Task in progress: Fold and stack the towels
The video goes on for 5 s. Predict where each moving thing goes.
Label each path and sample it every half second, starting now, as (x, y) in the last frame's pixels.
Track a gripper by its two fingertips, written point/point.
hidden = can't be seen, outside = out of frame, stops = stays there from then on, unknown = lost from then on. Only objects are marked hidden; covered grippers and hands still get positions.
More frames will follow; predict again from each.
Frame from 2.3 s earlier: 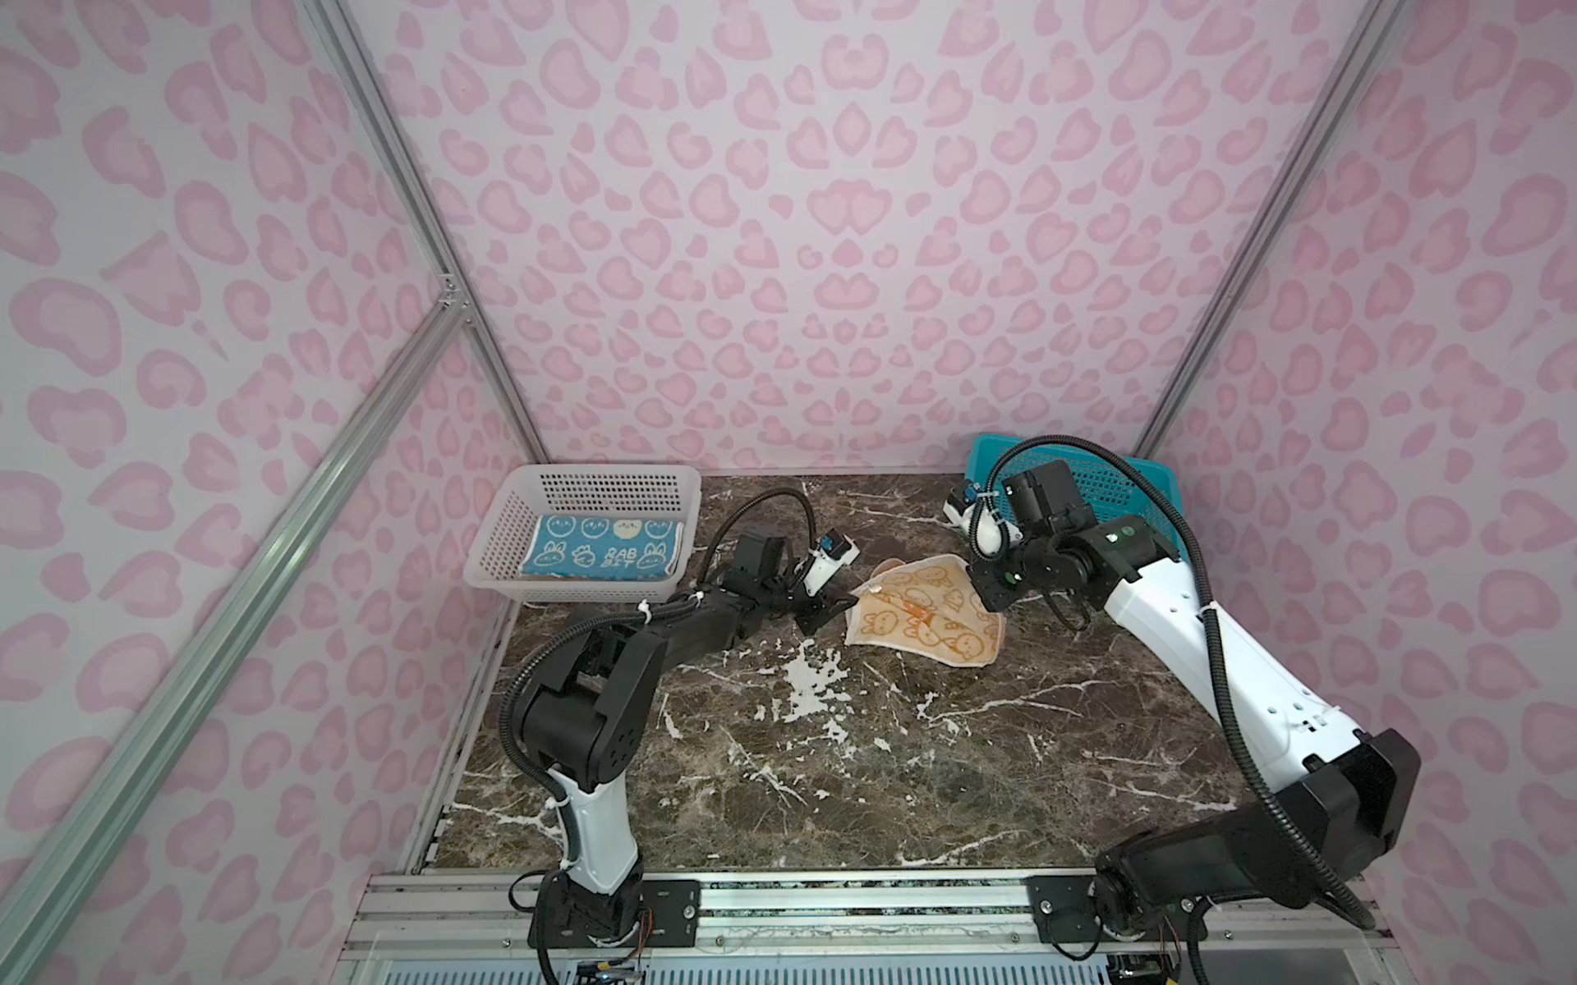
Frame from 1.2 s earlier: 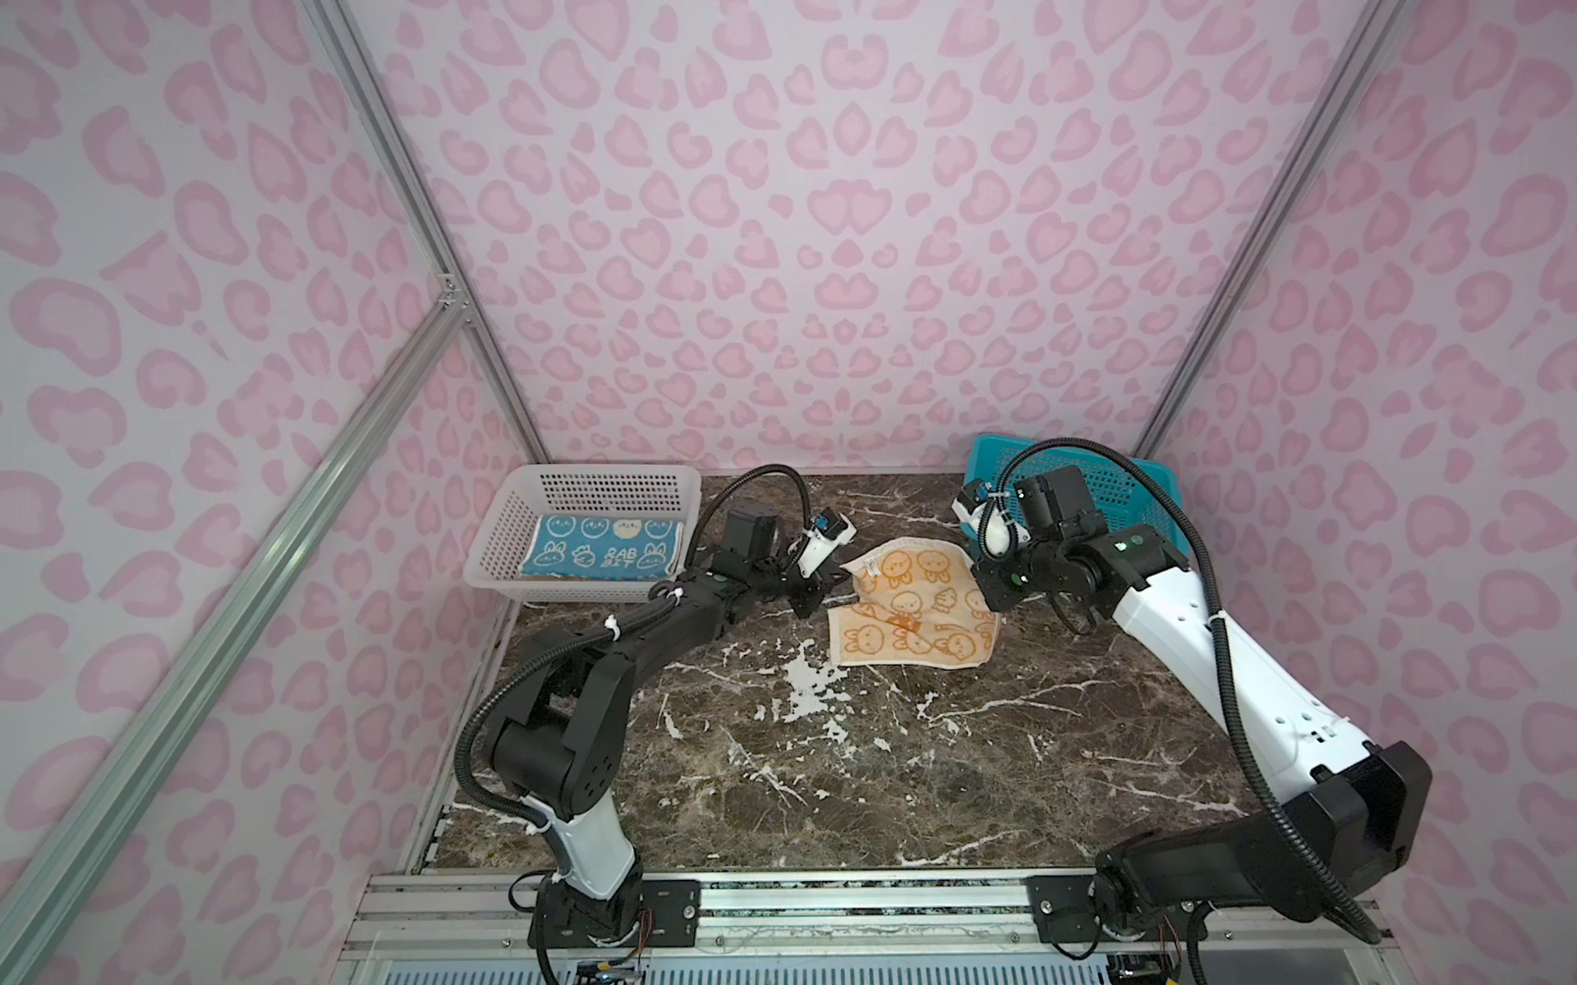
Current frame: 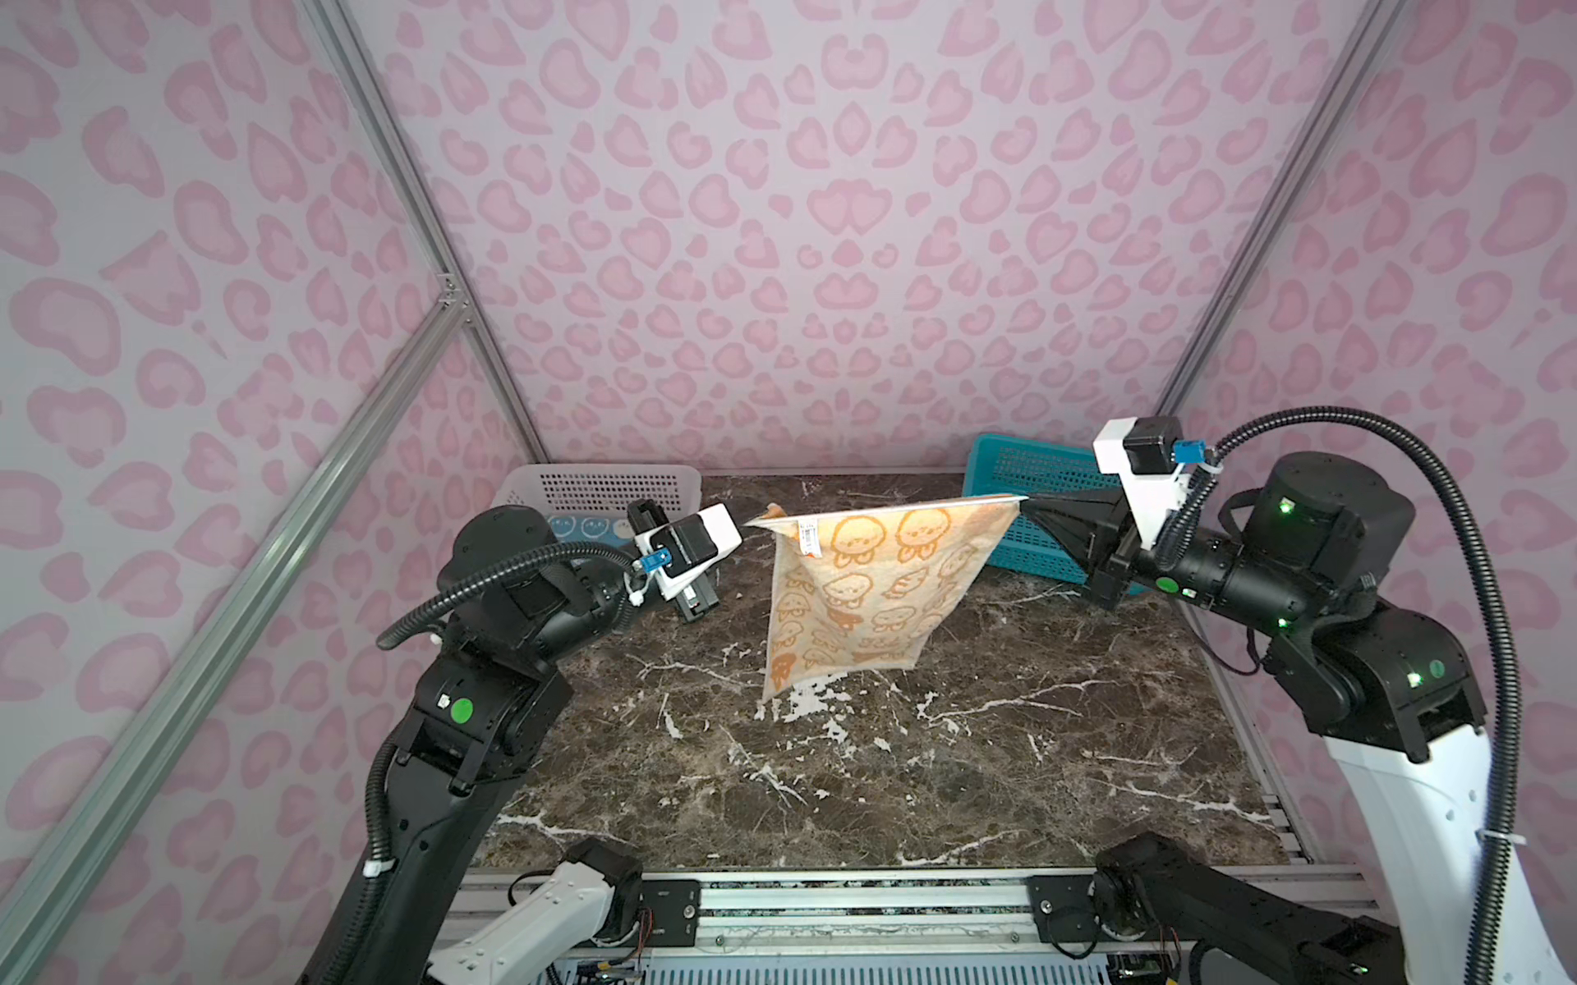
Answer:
orange rabbit-print towel: (867, 586) (881, 629) (864, 634) (862, 653) (862, 665) (862, 677) stops
robot's left gripper: (755, 523)/(755, 523) (773, 498)/(773, 498) (780, 504)/(780, 504) (783, 577)/(783, 577) (785, 646)/(785, 646) (787, 663)/(787, 663) (785, 696)/(786, 699) (787, 715)/(791, 726) (780, 704)/(789, 732) (773, 661)/(796, 694) (775, 587)/(810, 601)
robot's right gripper: (1026, 500)/(1027, 498) (981, 488)/(982, 487) (944, 497)/(946, 497) (943, 578)/(943, 578) (943, 659)/(944, 658) (946, 664)/(947, 662) (933, 723)/(933, 721) (936, 741)/(942, 726) (938, 741)/(948, 717) (928, 679)/(967, 652) (938, 617)/(990, 612)

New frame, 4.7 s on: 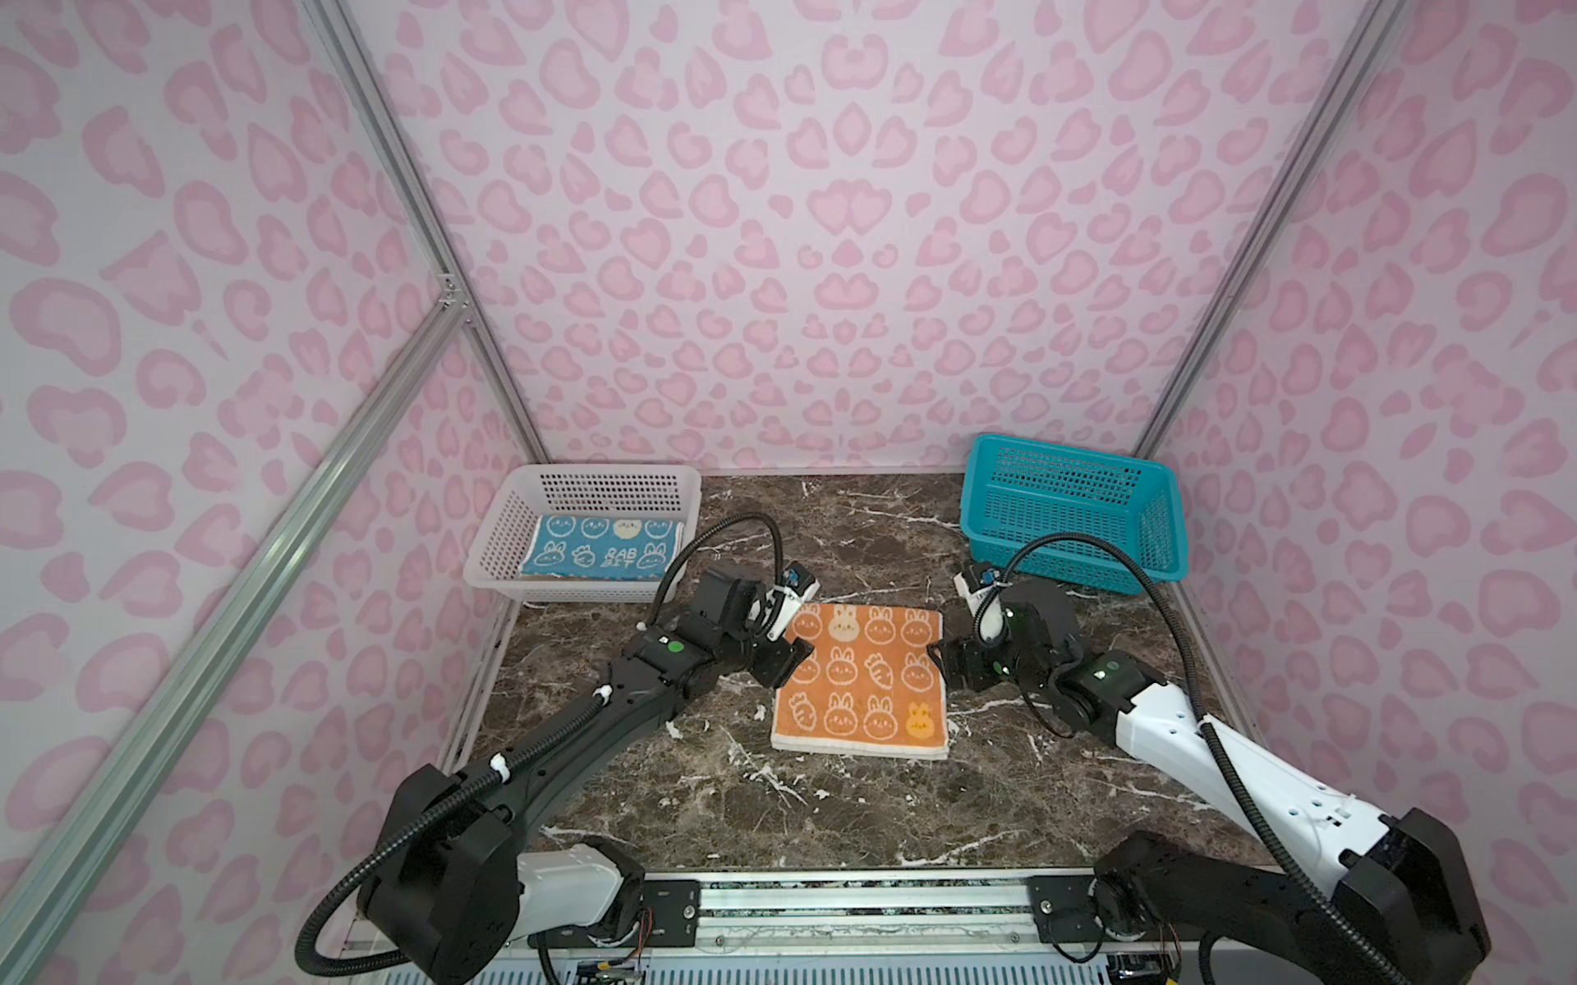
robot's left gripper: (782, 618)/(811, 645) (771, 580)/(808, 587) (763, 572)/(796, 570) (771, 584)/(801, 581) (775, 598)/(801, 595) (785, 600)/(803, 598) (793, 605)/(793, 605) (795, 591)/(795, 591) (796, 600)/(796, 600) (790, 630)/(790, 630) (786, 672)/(786, 672)
robot's right gripper: (929, 648)/(979, 629) (941, 602)/(992, 603) (945, 589)/(986, 597) (938, 596)/(966, 603) (928, 613)/(948, 618) (926, 614)/(938, 618) (929, 613)/(931, 614) (930, 603)/(931, 603) (935, 613)/(936, 613) (940, 652)/(942, 652) (946, 697)/(947, 697)

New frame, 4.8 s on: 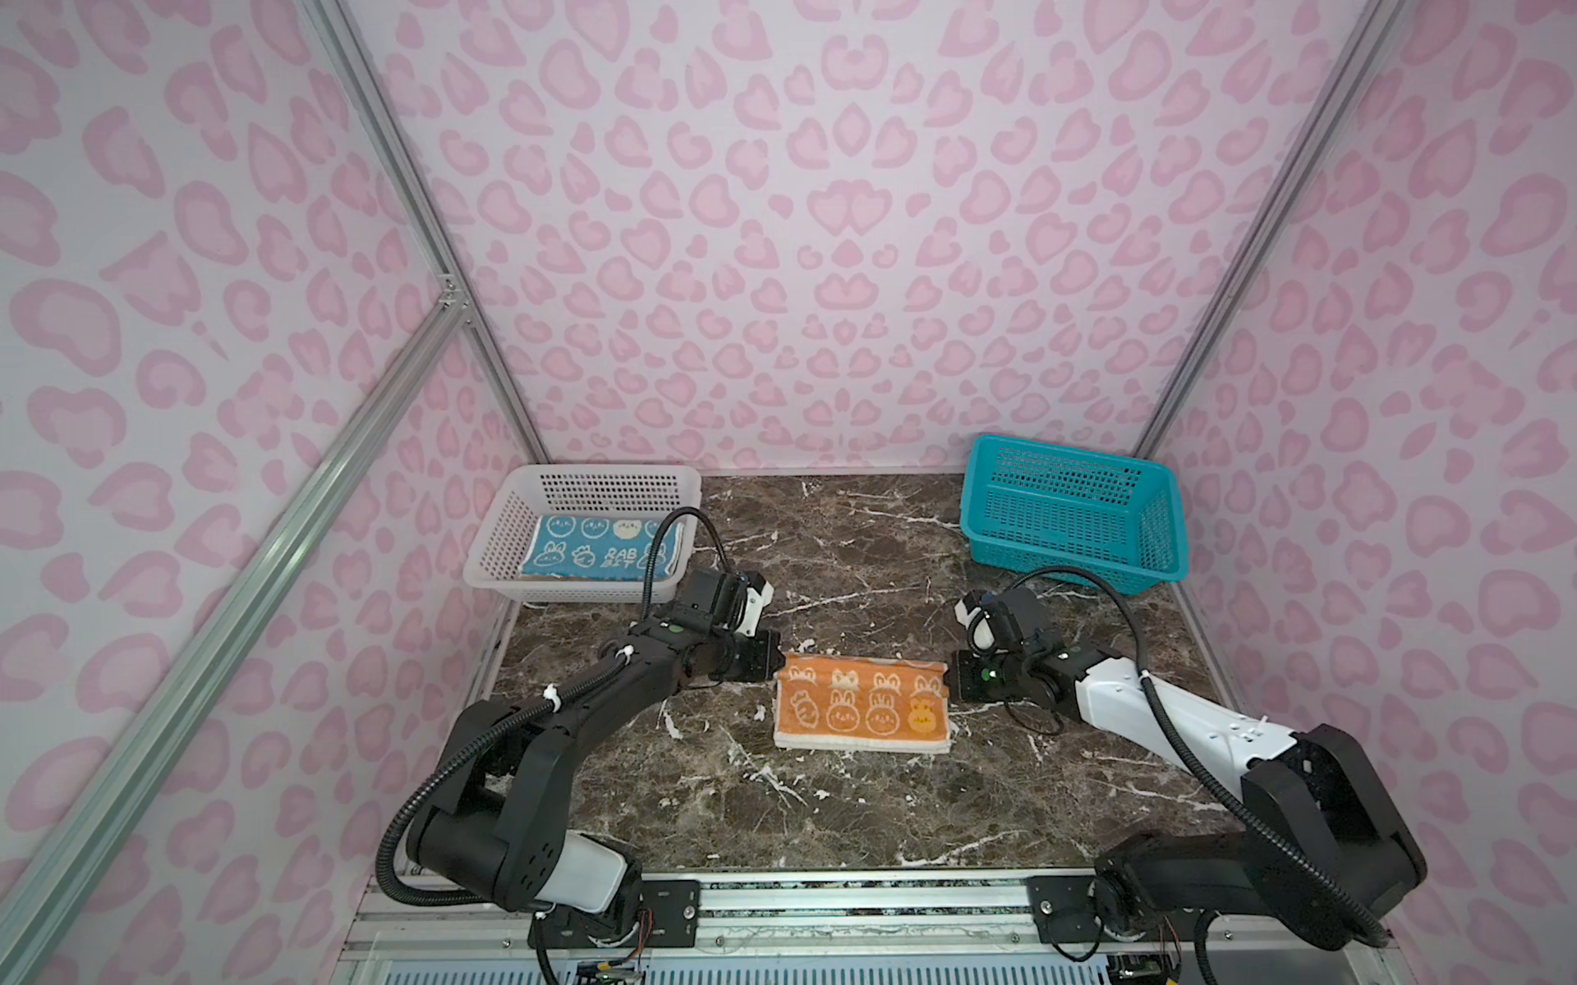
robot's left gripper: (785, 659)/(785, 659) (785, 683)/(785, 683) (780, 705)/(784, 706) (774, 694)/(785, 694) (775, 707)/(786, 706) (772, 715)/(777, 715) (806, 699)/(809, 699) (795, 726)/(797, 726) (778, 667)/(800, 667) (707, 670)/(754, 658) (680, 696)/(724, 674)
robot's right gripper: (946, 680)/(947, 680) (943, 709)/(946, 709) (944, 721)/(963, 723) (928, 692)/(947, 692) (909, 741)/(920, 738) (924, 736)/(937, 732) (916, 738)/(927, 735) (926, 738)/(938, 735) (897, 713)/(934, 692) (833, 741)/(861, 697) (814, 760)/(832, 715)

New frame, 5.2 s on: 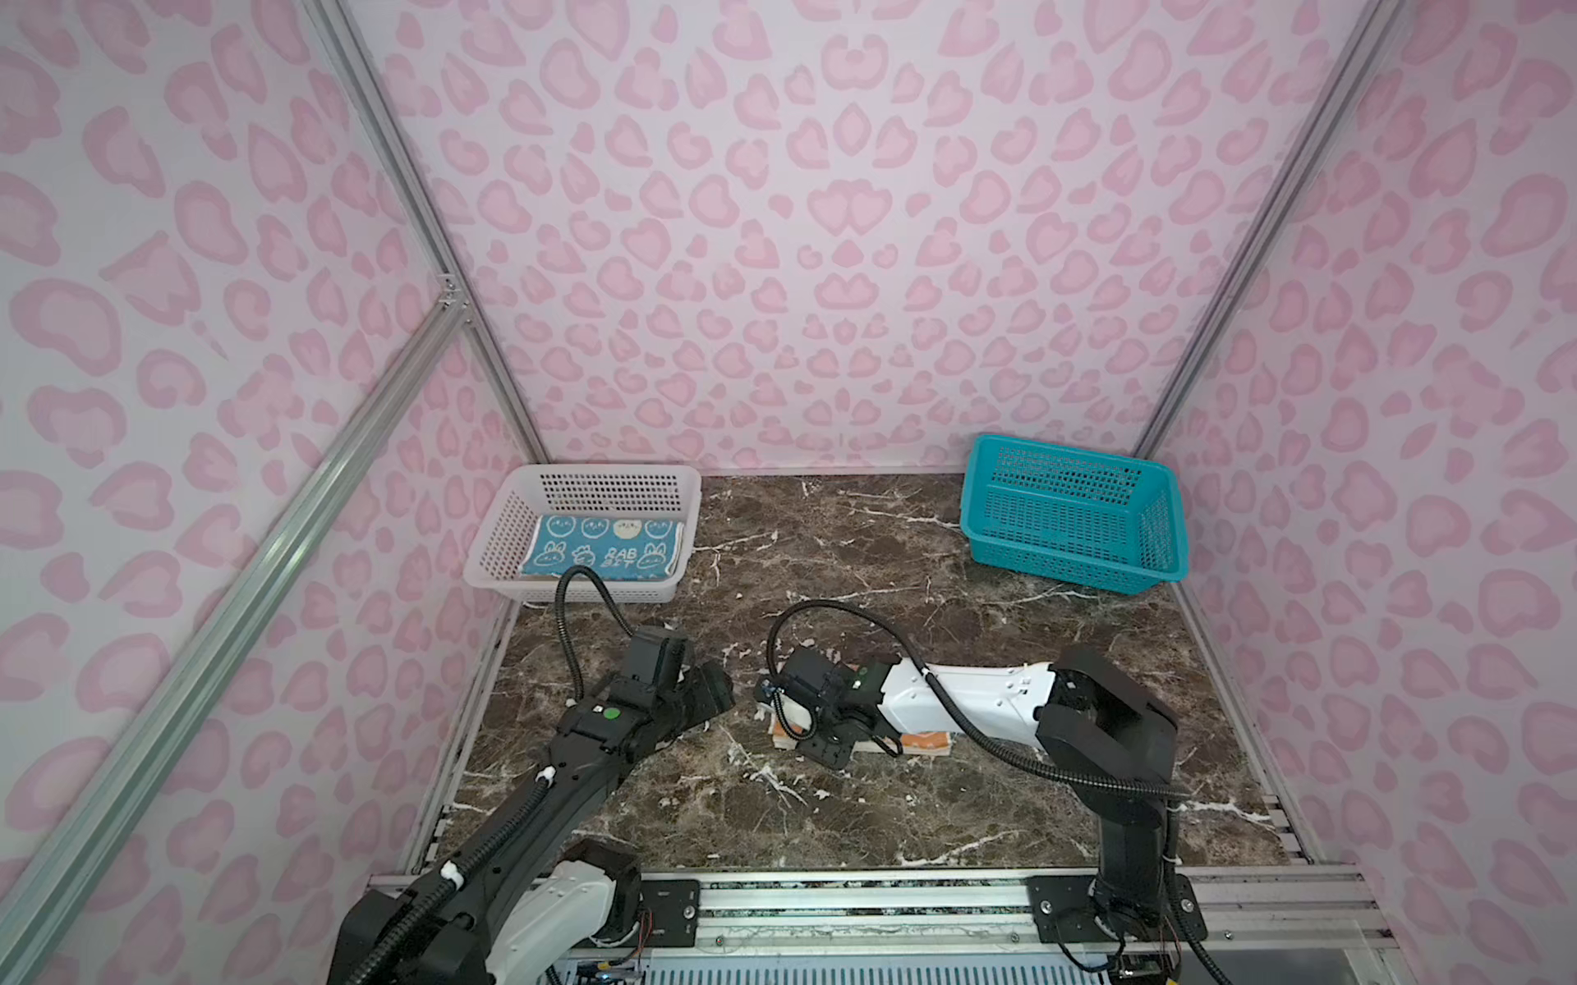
orange rabbit-print towel: (862, 707) (860, 709) (865, 707) (865, 707) (865, 706) (858, 691) (823, 635) (759, 569) (680, 534) (658, 532) (630, 544)
robot's left gripper: (685, 701)/(729, 679) (713, 711)/(753, 689) (757, 708)/(789, 682) (787, 700)/(813, 676) (805, 687)/(810, 682) (810, 668)/(811, 668) (790, 591)/(791, 590) (739, 517)/(740, 517) (649, 490)/(650, 490) (593, 508)/(594, 508) (574, 522)/(575, 522)
robot's right gripper: (813, 752)/(827, 717) (817, 727)/(820, 721) (824, 721)/(827, 716) (820, 716)/(823, 712) (817, 716)/(826, 705) (815, 710)/(855, 668) (827, 669)/(877, 633) (819, 645)/(872, 612) (795, 647)/(844, 612) stops

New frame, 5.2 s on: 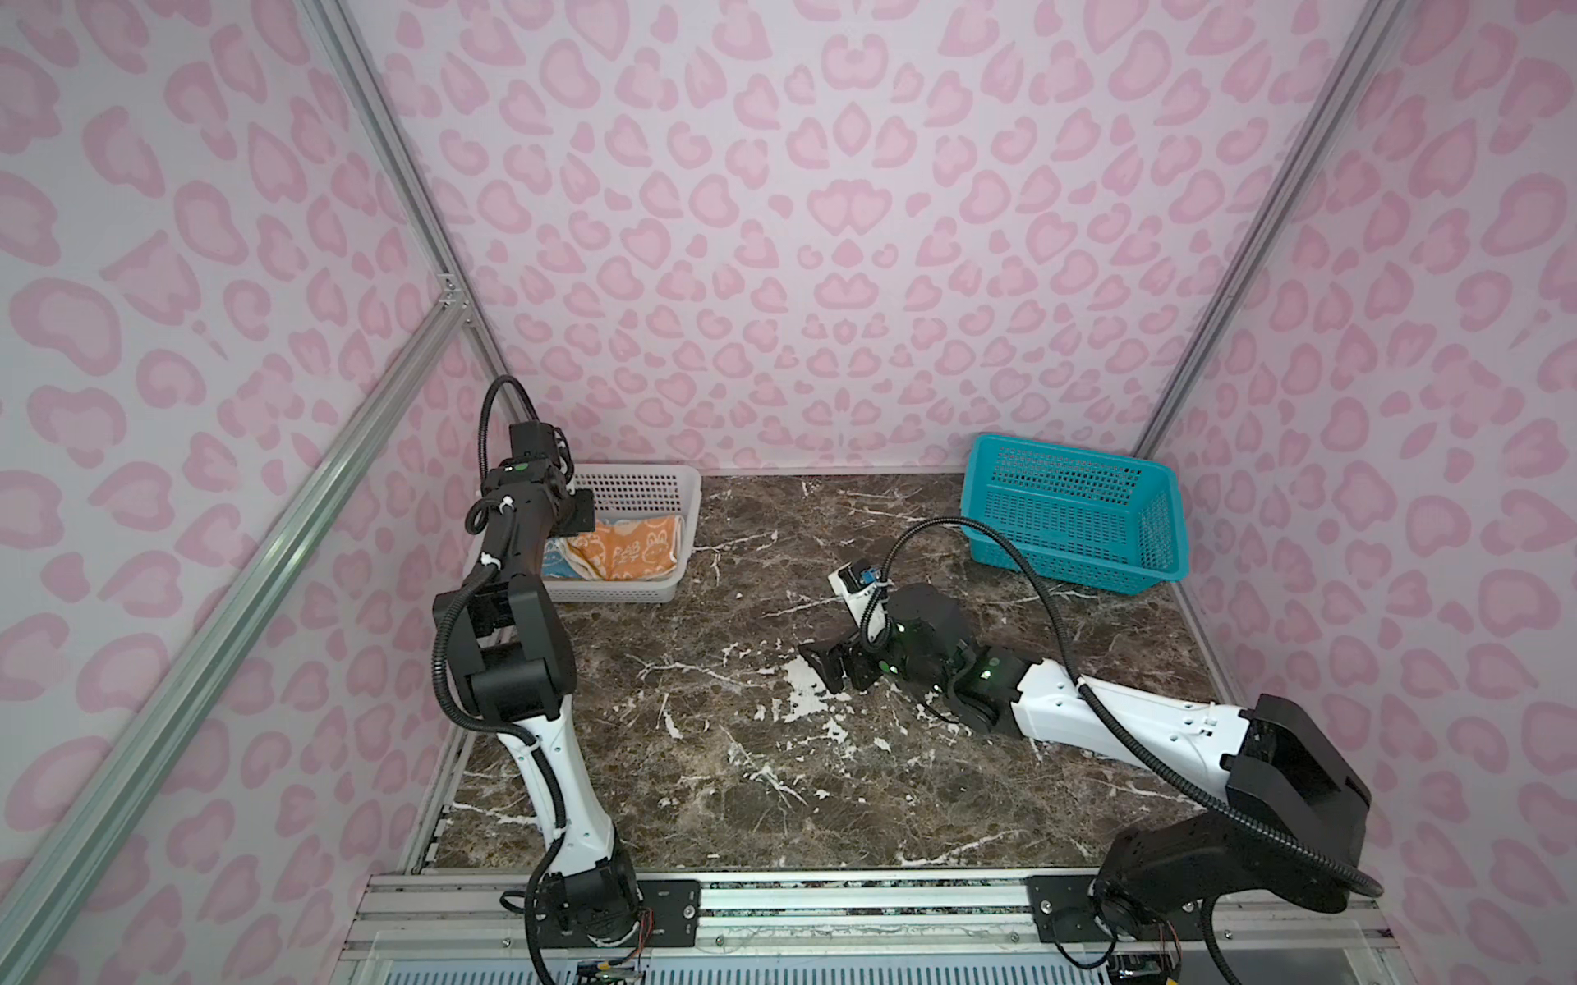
robot's left gripper: (567, 520)/(568, 520) (542, 518)/(581, 516) (535, 503)/(582, 498) (557, 537)/(609, 531) (607, 607)/(670, 598) (592, 642)/(653, 626) (609, 611)/(668, 600) stops
robot's right gripper: (800, 648)/(848, 612) (797, 643)/(843, 608) (796, 645)/(841, 609) (808, 630)/(857, 595) (924, 611)/(987, 596) (1041, 618)/(1112, 626) (1044, 616)/(1110, 625) (1041, 597)/(1106, 605) stops

